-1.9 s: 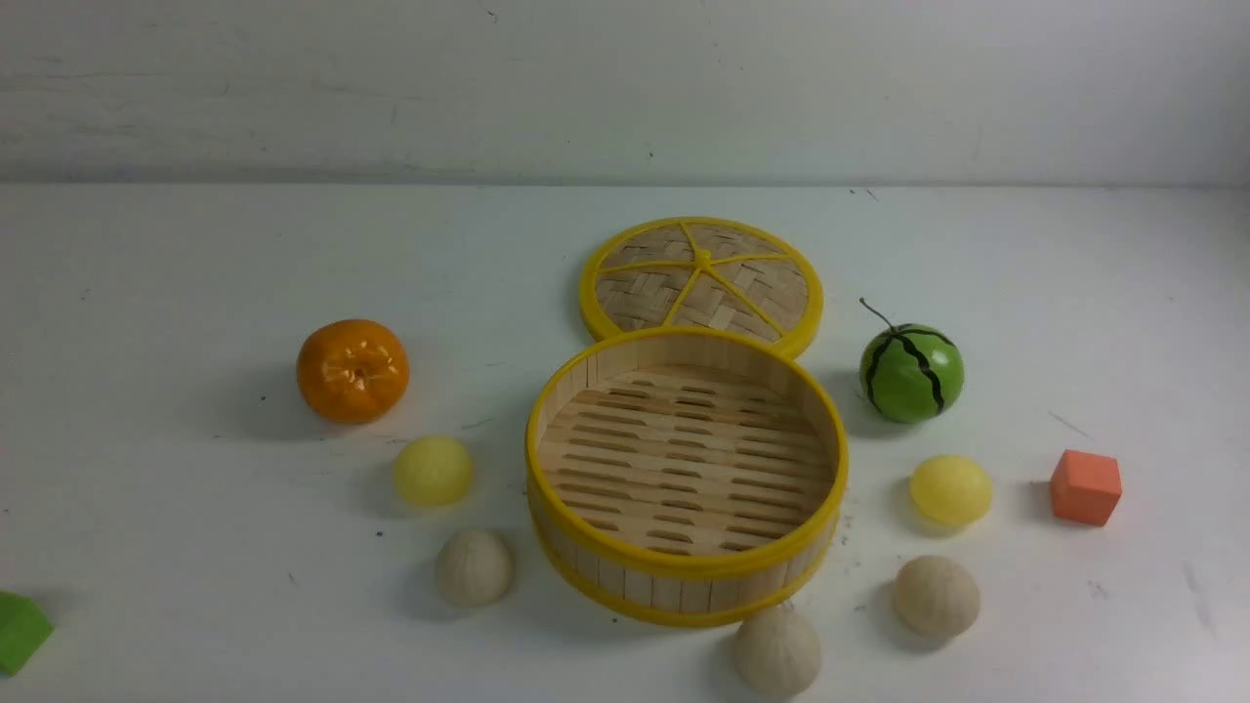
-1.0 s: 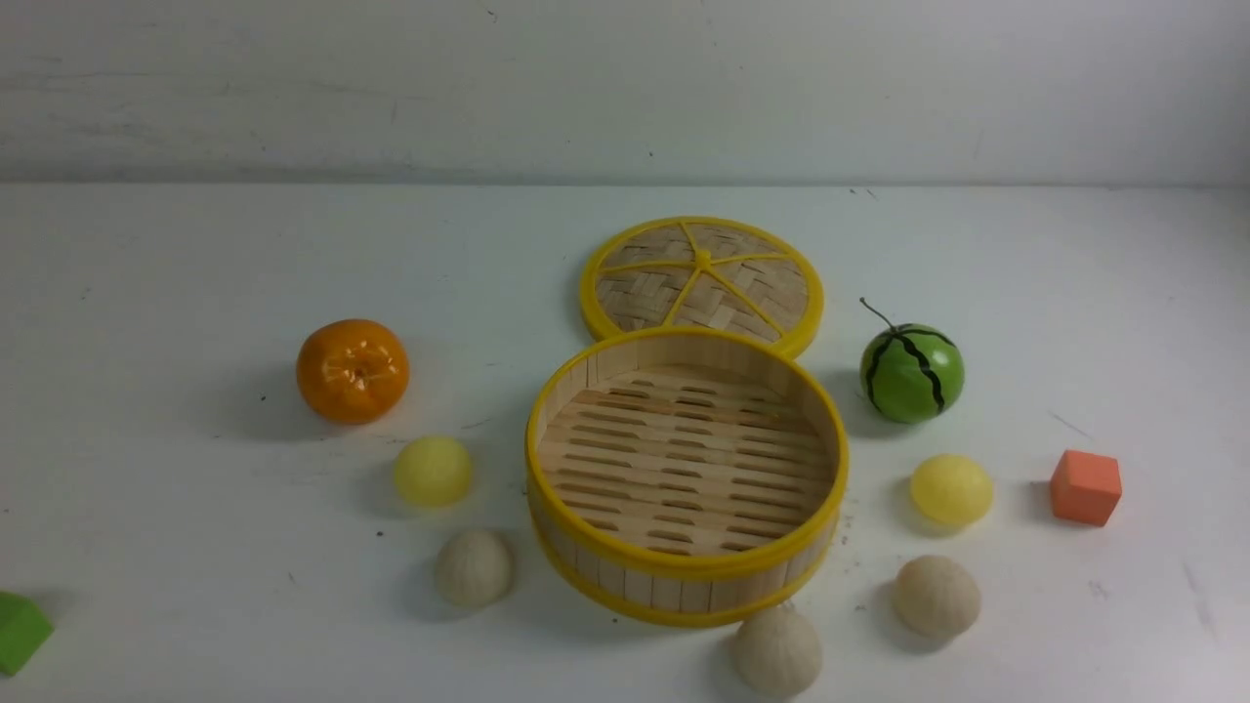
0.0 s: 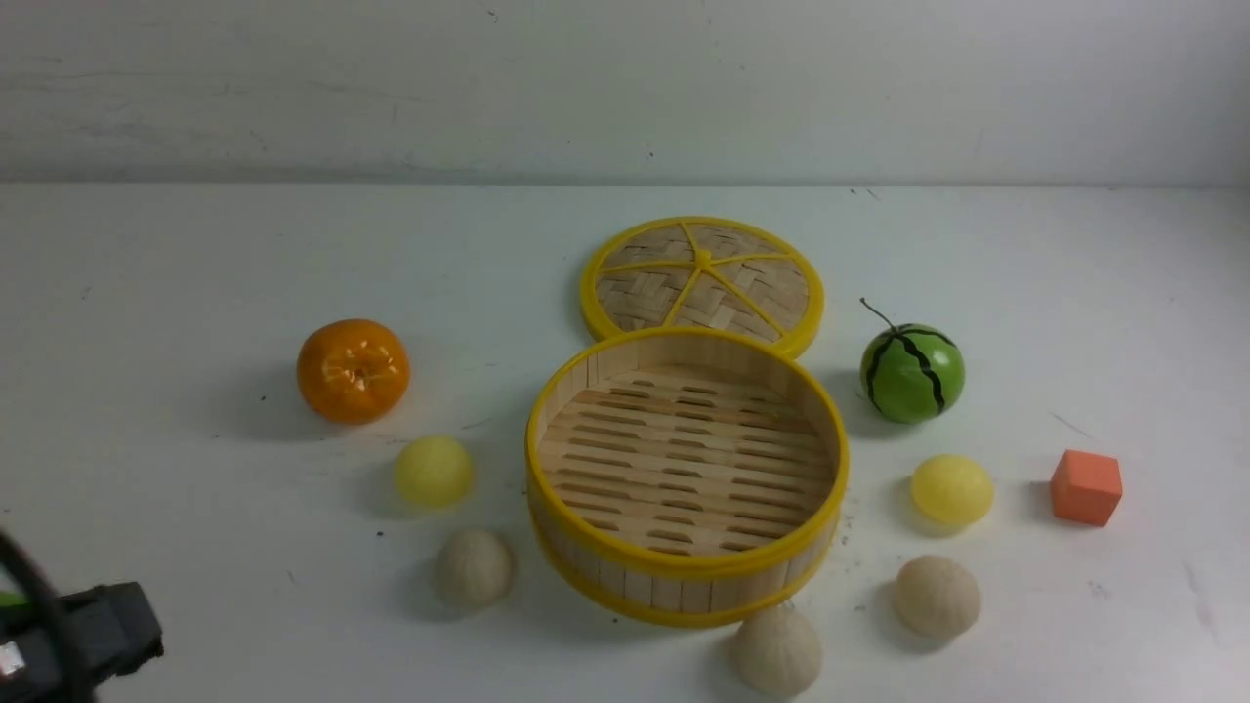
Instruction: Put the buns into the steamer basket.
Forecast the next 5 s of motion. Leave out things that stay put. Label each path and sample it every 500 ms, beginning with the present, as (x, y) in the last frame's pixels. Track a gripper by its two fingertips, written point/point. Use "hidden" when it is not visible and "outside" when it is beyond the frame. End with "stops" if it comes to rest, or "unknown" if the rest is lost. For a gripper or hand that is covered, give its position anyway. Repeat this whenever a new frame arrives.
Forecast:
yellow bun: (434, 473) (434, 473) (434, 473) (434, 473) (438, 460) (447, 430) (521, 409) (614, 397) (623, 403) stops
robot's left gripper: (105, 595)/(106, 595) (340, 500)/(340, 500) (431, 431)/(431, 431) (433, 438)/(472, 446) (446, 451)/(479, 458) (455, 450)/(455, 450) (635, 353)/(635, 353) (621, 368)/(637, 374) (562, 370)/(572, 372) (481, 540)/(508, 550) (474, 525)/(514, 542)

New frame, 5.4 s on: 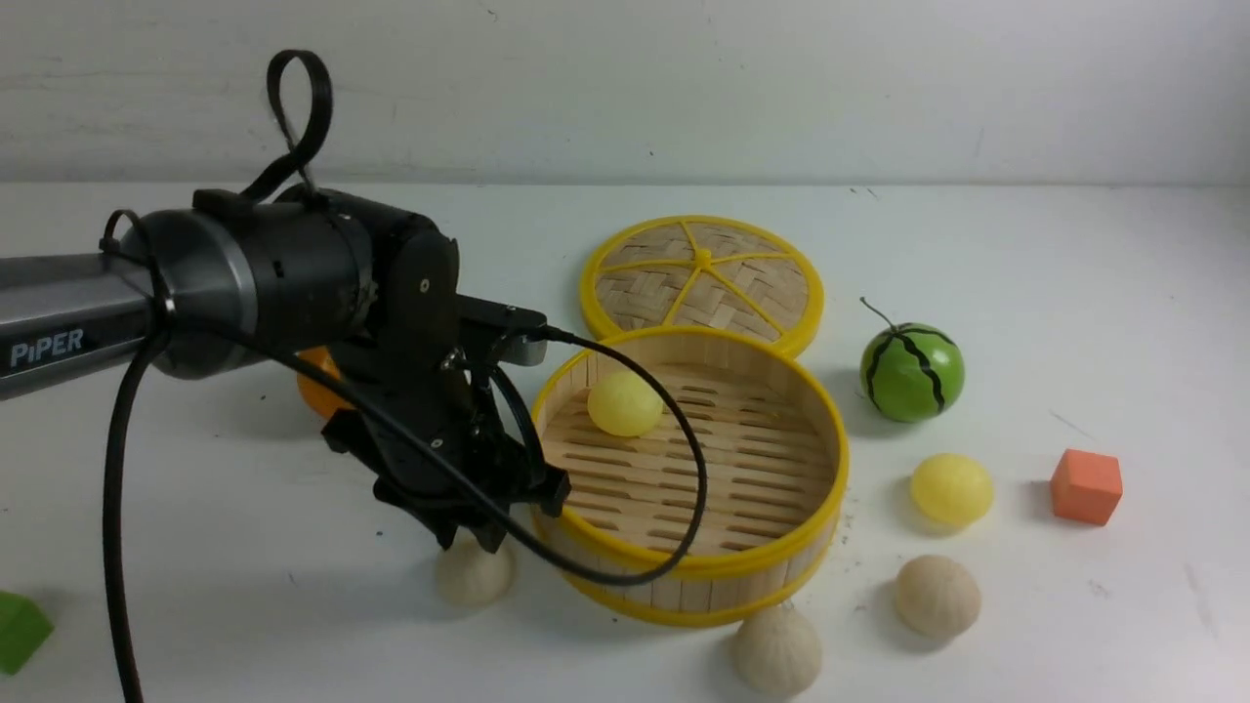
white bun: (475, 566) (472, 553) (469, 539) (467, 525) (572, 495) (609, 482) stops
robot's left gripper: (476, 521)/(517, 531) (485, 512)/(525, 524) (485, 543)/(516, 553) (490, 503)/(490, 503) (646, 433)/(647, 433) (604, 439)/(662, 453) (689, 305)/(689, 305) (590, 588)/(590, 588) outside outside outside
robot's right gripper: outside outside outside outside outside outside outside outside outside (1211, 667)/(1229, 678) (1069, 692)/(1072, 691)

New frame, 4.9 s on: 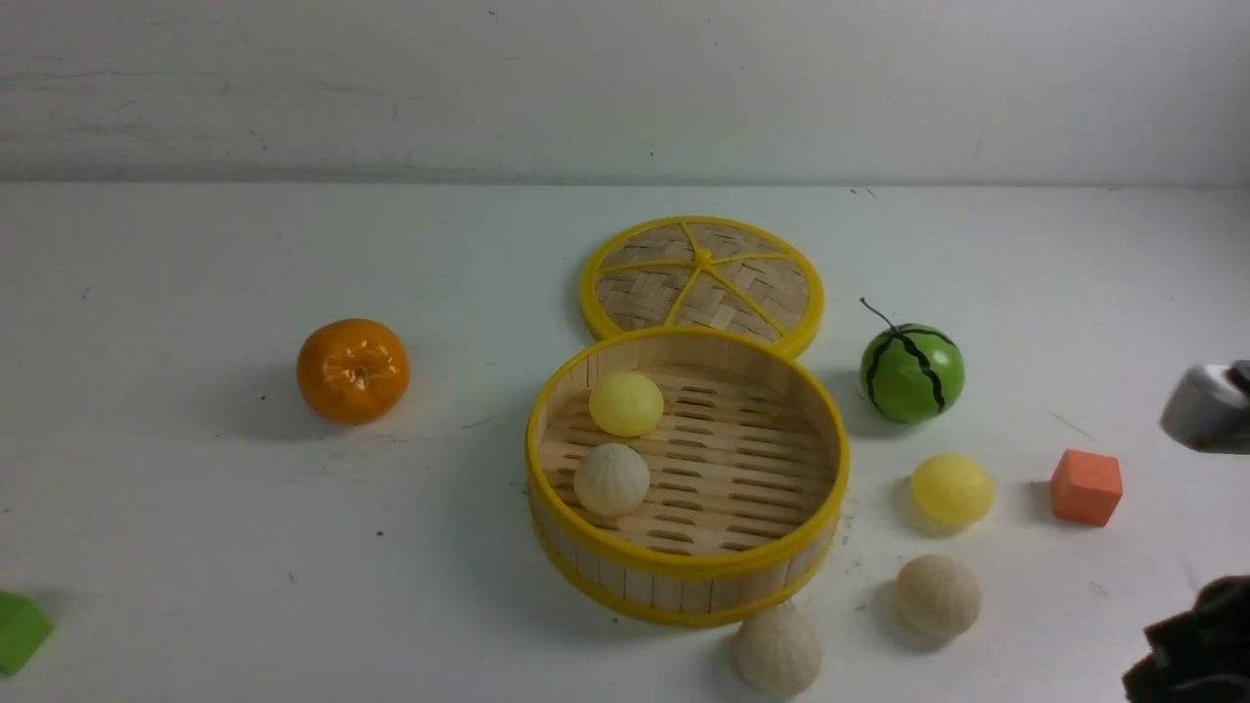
white bun: (777, 650) (777, 650) (777, 650) (780, 654) (784, 659) (761, 517) (714, 497) stops
white bun: (935, 596) (935, 596) (935, 596) (935, 596) (935, 596) (935, 596) (935, 596) (935, 596) (935, 596) (938, 597) (944, 566)
robot's right gripper: outside (832, 676)/(852, 666) (755, 642)/(798, 626) (752, 642)/(786, 628) (778, 652)/(781, 651) (758, 495)/(761, 494) (701, 488)/(713, 485) (815, 454)/(863, 437) (944, 586)/(988, 582) (926, 580)/(963, 579) (947, 592)/(952, 592)

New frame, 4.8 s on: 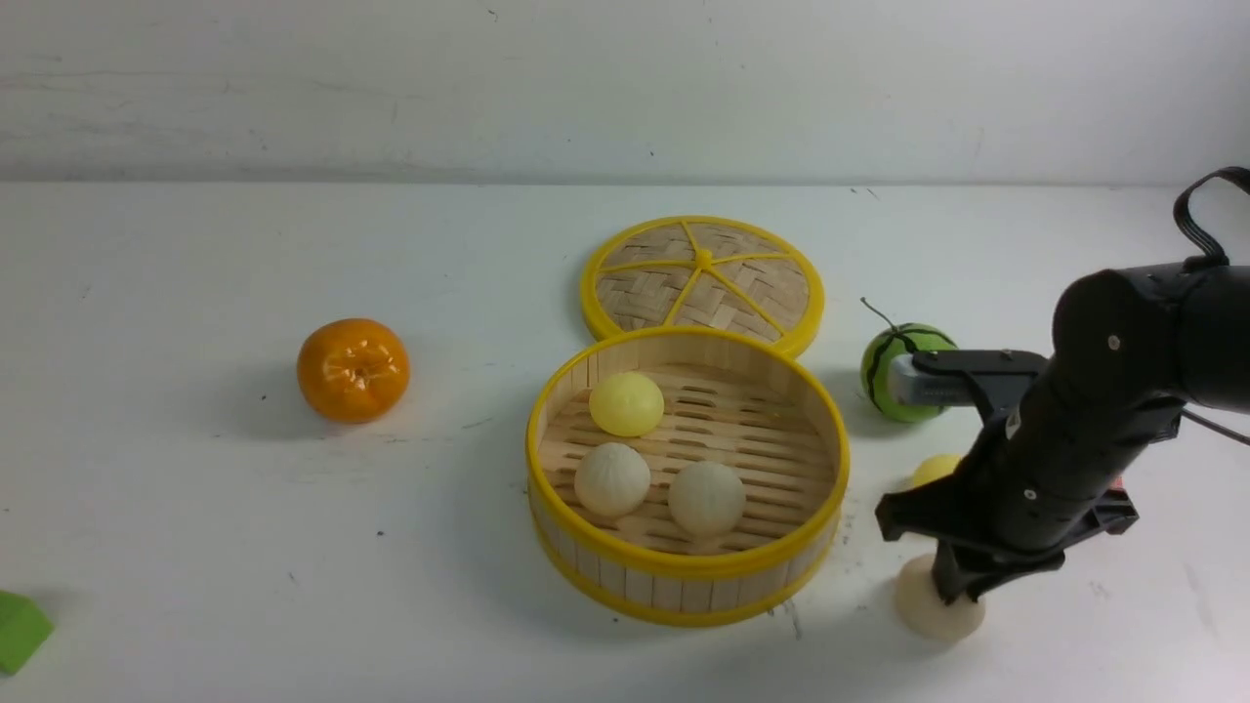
white bun: (939, 598) (951, 519) (783, 445) (771, 445) stops
yellow bun: (951, 490) (951, 490) (951, 490) (951, 490) (951, 490) (952, 491) (913, 475) (812, 434) (711, 392) (704, 409) (702, 410)
robot's right gripper: (934, 590)/(957, 589) (957, 506)/(958, 506) (787, 429)/(790, 429) (758, 436)/(785, 431) (939, 455)/(995, 445) (931, 462)/(970, 462) (943, 472)/(960, 472) (898, 366)/(901, 366) (709, 368)/(712, 368) (682, 395)/(713, 391) (750, 302)/(794, 294)

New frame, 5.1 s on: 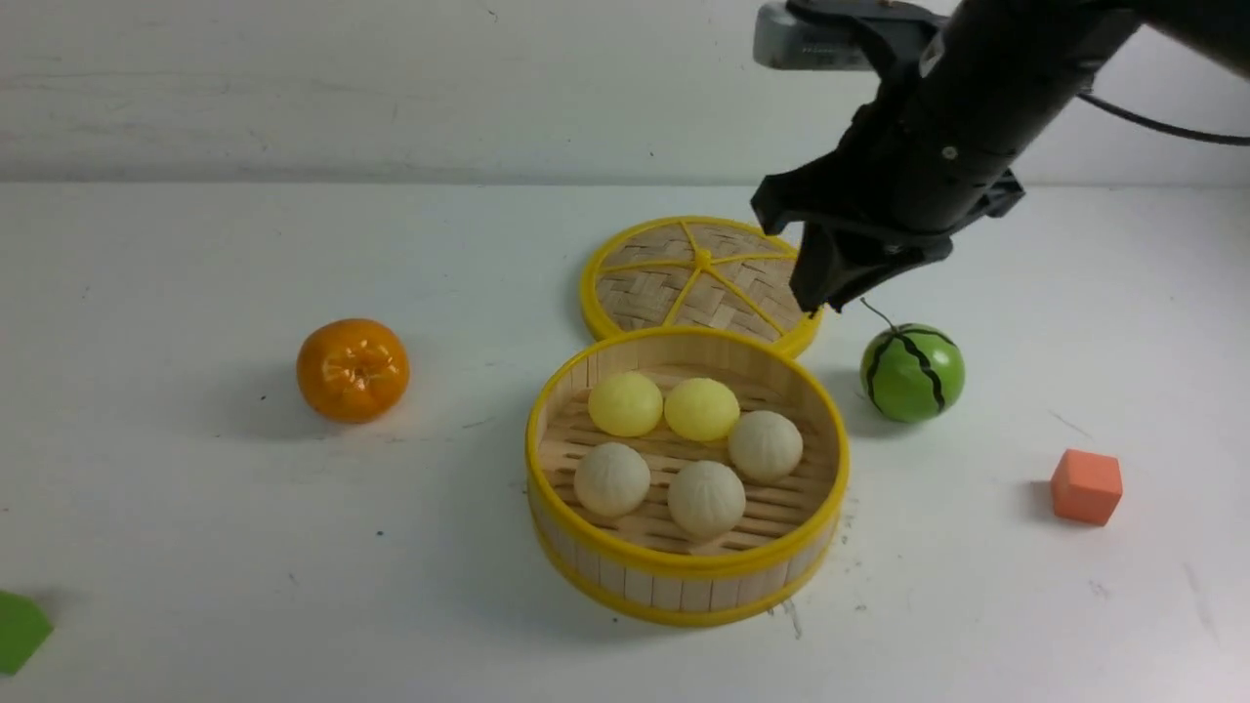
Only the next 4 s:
robot's right gripper: (792, 301)/(817, 297) (1015, 488)/(1015, 488) (1224, 503)/(1225, 502) outside stops

